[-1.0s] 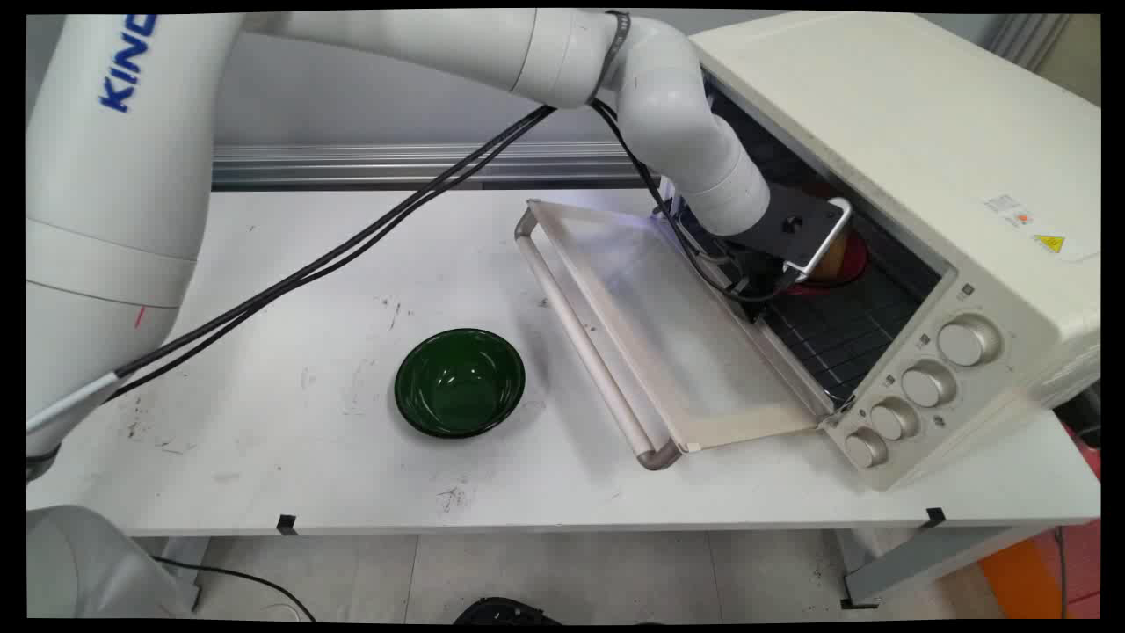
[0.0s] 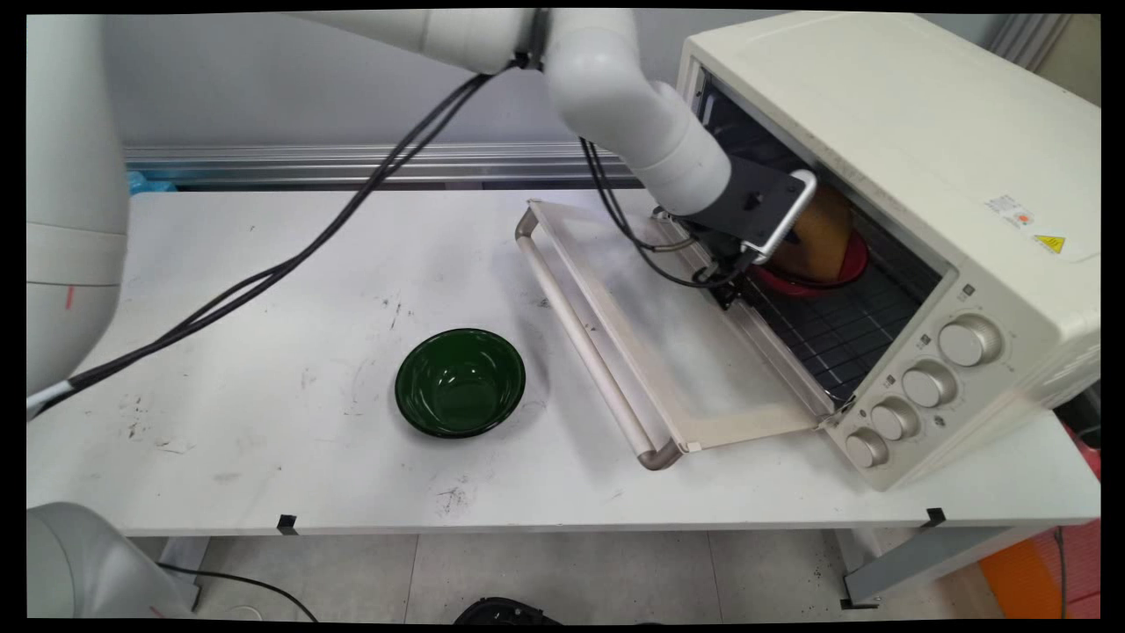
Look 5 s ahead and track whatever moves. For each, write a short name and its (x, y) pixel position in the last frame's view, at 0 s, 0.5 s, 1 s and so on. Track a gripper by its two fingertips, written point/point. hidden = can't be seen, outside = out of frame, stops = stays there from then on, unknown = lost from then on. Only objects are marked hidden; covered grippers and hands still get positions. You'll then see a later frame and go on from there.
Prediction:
black robot gripper: (761, 271)/(773, 220) (728, 253)/(740, 192) (695, 236)/(706, 165) (657, 213)/(665, 135) (597, 173)/(592, 100) (529, 152)/(522, 86) (477, 153)/(466, 95) (442, 183)/(430, 129) (431, 228)/(418, 174) (449, 277)/(435, 220) (482, 324)/(466, 267)

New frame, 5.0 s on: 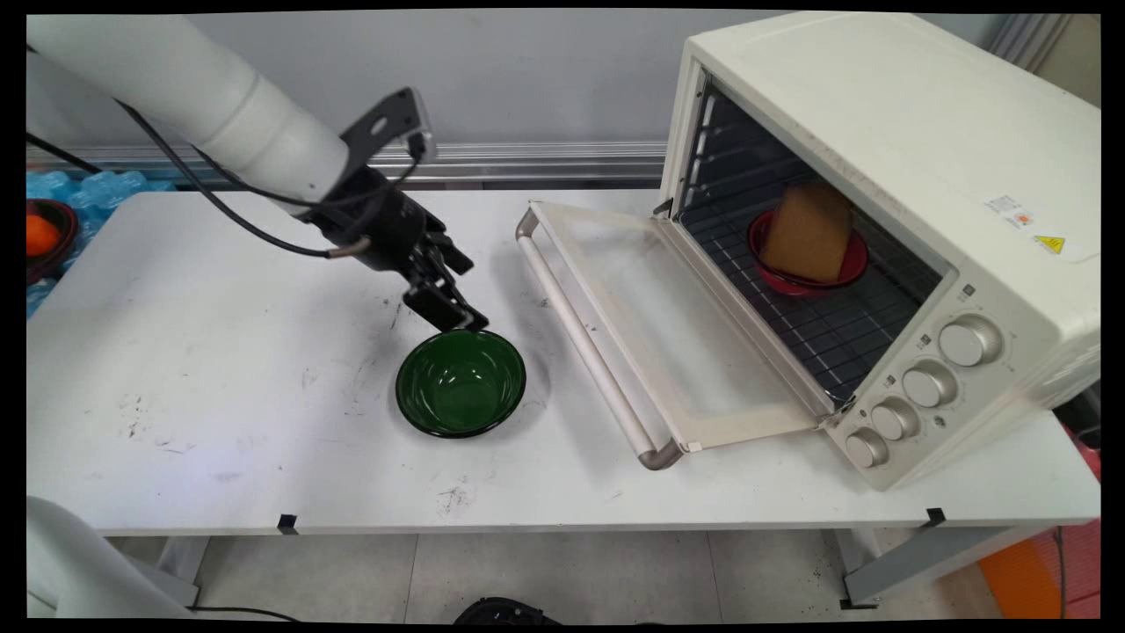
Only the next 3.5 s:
oven door with glass window: (664, 322) (664, 322) (664, 322) (667, 319) (670, 317) (675, 314) (694, 296) (714, 278)
black robot gripper: (482, 324)/(466, 267) (517, 343)/(501, 287) (547, 352)/(531, 295) (559, 345)/(543, 290) (572, 338)/(556, 285) (586, 330)/(570, 278) (618, 303)/(602, 249) (650, 275)/(634, 221)

